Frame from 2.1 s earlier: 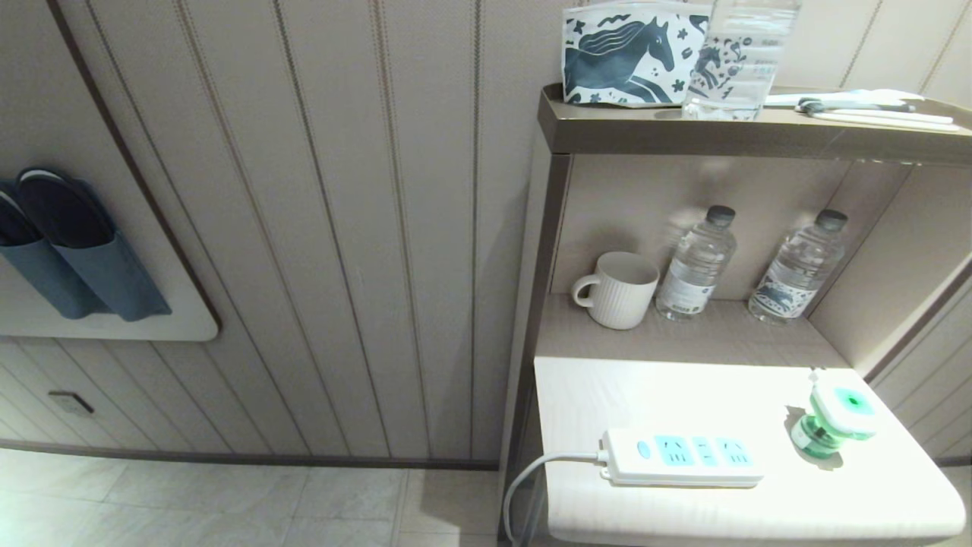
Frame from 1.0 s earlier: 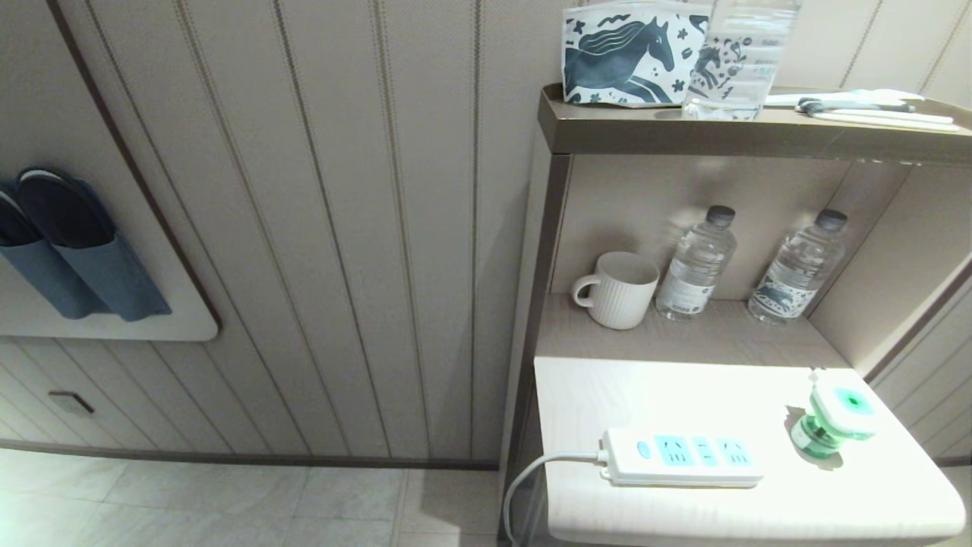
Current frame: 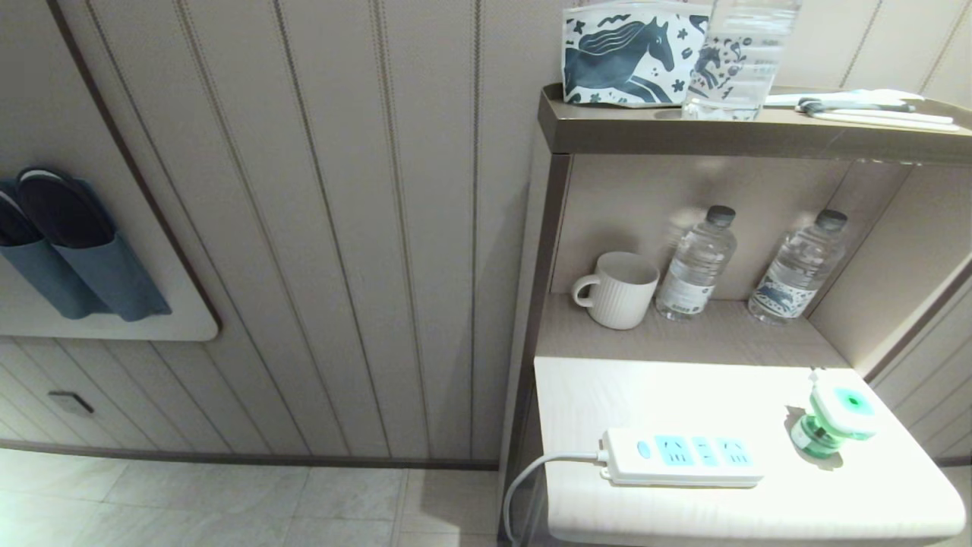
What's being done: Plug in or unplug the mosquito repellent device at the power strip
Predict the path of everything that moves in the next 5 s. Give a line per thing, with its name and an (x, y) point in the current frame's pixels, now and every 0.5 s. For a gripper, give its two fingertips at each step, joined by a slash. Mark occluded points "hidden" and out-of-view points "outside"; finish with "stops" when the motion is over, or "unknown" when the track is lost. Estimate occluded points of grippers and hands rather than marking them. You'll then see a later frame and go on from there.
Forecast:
green and white mosquito repellent device: (834, 416) (834, 416) (834, 416) (834, 416) (834, 416) (834, 416) (834, 416) (834, 416) (834, 416) (851, 401) (875, 379)
robot's right gripper: outside outside outside (792, 438)/(794, 437) outside outside outside outside outside outside outside

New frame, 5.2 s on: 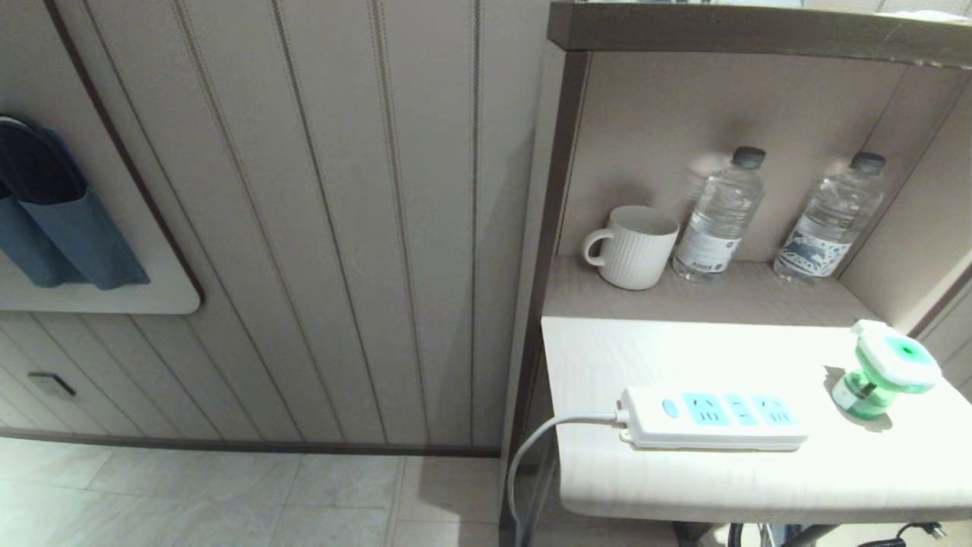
green and white mosquito repellent device: (884, 371) (900, 356) (901, 356) (901, 356) (901, 356) (901, 356) (901, 356) (900, 354) (894, 348) (889, 344) (885, 342)
robot's right gripper: outside outside outside outside outside outside outside (949, 383)/outside (905, 359)/outside (863, 342)/outside (861, 344)/outside

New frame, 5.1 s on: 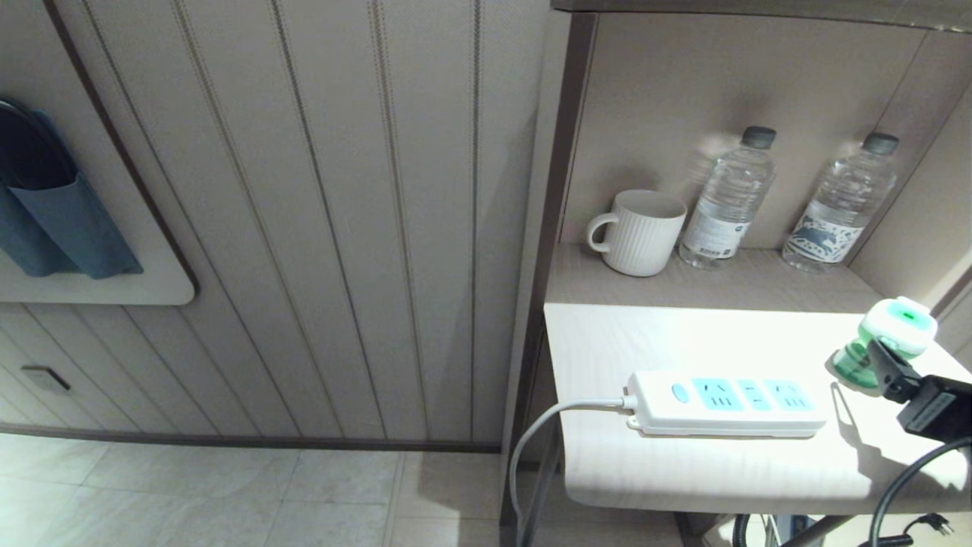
robot's right gripper: (863, 343)/outside (857, 338)/outside (835, 321)/(946, 344) (823, 312)/(932, 336) (808, 311)/(911, 337) (808, 304)/(911, 330) (809, 302)/(912, 328) (829, 305)/(893, 321) (835, 306)/(899, 323) (858, 322)/(927, 337) (835, 315)/(894, 331)

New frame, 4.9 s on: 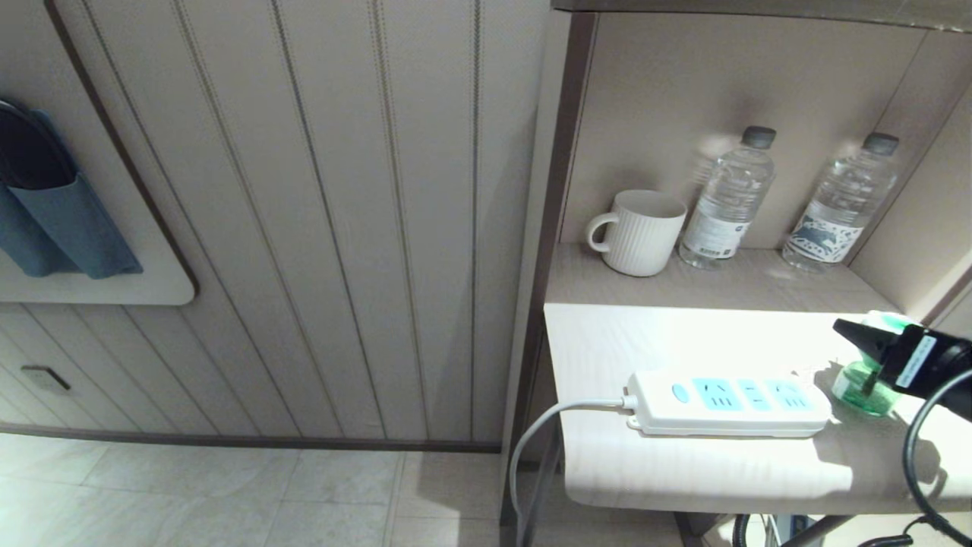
green and white mosquito repellent device: (879, 363) (880, 354) (885, 374) (913, 384) (940, 395) (933, 401) (925, 407) (898, 396) (869, 385) (859, 383) (848, 384)
robot's right gripper: (833, 323)/(892, 339) (832, 311)/(890, 331) (829, 328)/(888, 350) (857, 333)/(912, 352) (873, 353)/(919, 375) (829, 361)/(873, 383) (843, 378)/(881, 389) (816, 368)/(859, 376) (778, 360)/(822, 369) (775, 361)/(820, 371) (767, 362)/(813, 373)

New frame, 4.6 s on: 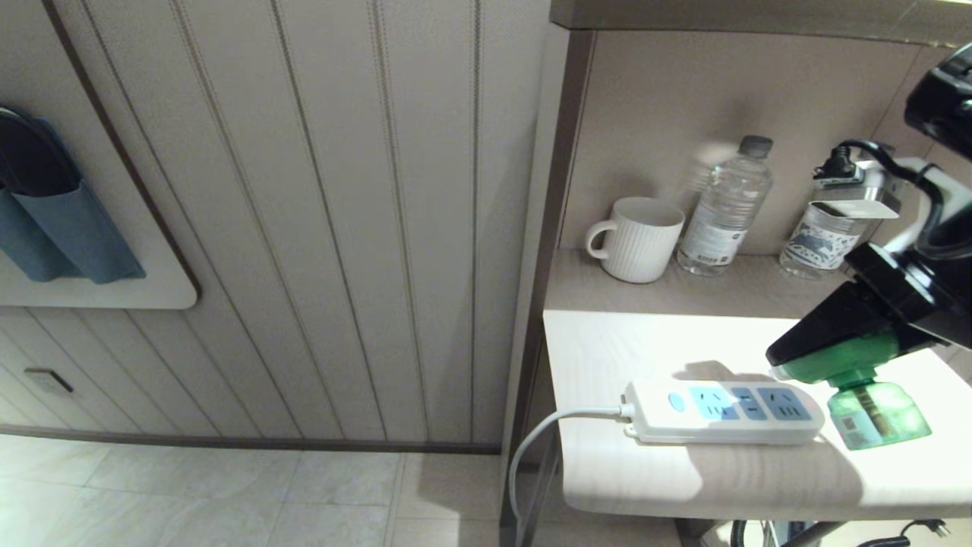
green and white mosquito repellent device: (858, 383) (845, 384) (828, 391) (856, 415) (876, 469) (861, 534) (811, 533) (770, 491) (756, 474) (748, 464) (722, 454)
robot's right gripper: (774, 360)/(819, 371) (763, 364)/(809, 374) (746, 372)/(793, 382) (771, 397)/(822, 403) (784, 451)/(830, 445) (781, 535)/(831, 522) (740, 532)/(791, 527) (688, 476)/(743, 493) (694, 445)/(748, 469) (687, 450)/(736, 471) (662, 437)/(707, 457)

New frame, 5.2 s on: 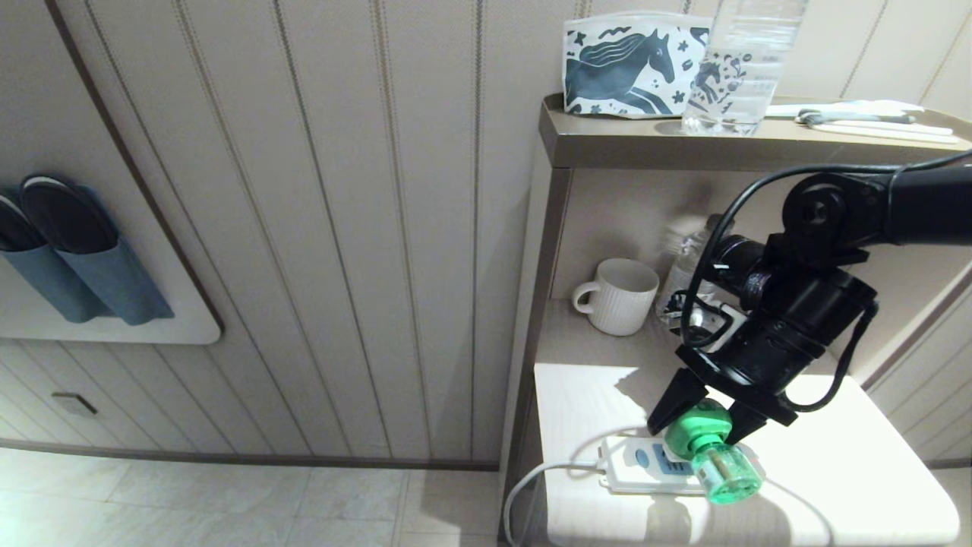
green and white mosquito repellent device: (711, 450) (695, 435) (702, 437) (715, 451) stops
robot's right gripper: (654, 433)/(698, 453) (640, 418)/(681, 438) (645, 421)/(687, 441) (658, 436)/(701, 456) (659, 441)/(702, 460) (654, 438)/(697, 457) (658, 437)/(700, 457) (653, 437)/(695, 456) (648, 437)/(689, 456) stops

